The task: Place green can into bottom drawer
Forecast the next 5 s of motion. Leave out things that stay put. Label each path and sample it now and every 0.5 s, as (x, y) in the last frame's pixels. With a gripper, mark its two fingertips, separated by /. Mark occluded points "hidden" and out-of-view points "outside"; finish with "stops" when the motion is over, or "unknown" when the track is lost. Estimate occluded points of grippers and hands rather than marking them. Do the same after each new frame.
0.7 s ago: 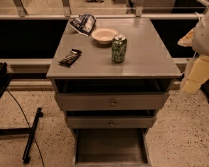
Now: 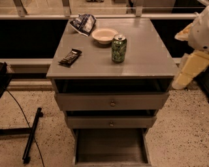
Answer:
green soda can: (119, 49) (119, 49) (119, 49) (119, 49) (119, 49) (118, 48) (120, 50) (127, 57) (138, 71) (143, 82) (145, 95)
robot gripper: (176, 86)/(176, 37) (154, 72)/(160, 31) (133, 57)/(144, 25) (121, 56)/(134, 30) (114, 52)/(125, 34) (112, 47)/(118, 35) (112, 47)/(117, 37) (120, 54)/(124, 42) (131, 69)/(134, 55) (135, 82)/(138, 66) (138, 96)/(140, 82)

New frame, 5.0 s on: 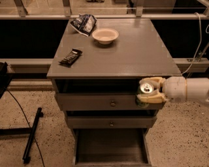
green soda can: (145, 95) (149, 111) (145, 123) (135, 133) (125, 144) (119, 147) (117, 147) (116, 146) (116, 145) (117, 144) (118, 144)
robot gripper: (138, 96)/(140, 82) (144, 114)/(146, 100) (139, 127)/(141, 113) (130, 137)/(132, 124) (120, 149)/(122, 136) (114, 152)/(117, 139) (112, 152)/(115, 140) (112, 150)/(115, 139) (111, 149)/(115, 138) (112, 148)/(115, 137) (113, 148)/(116, 138)

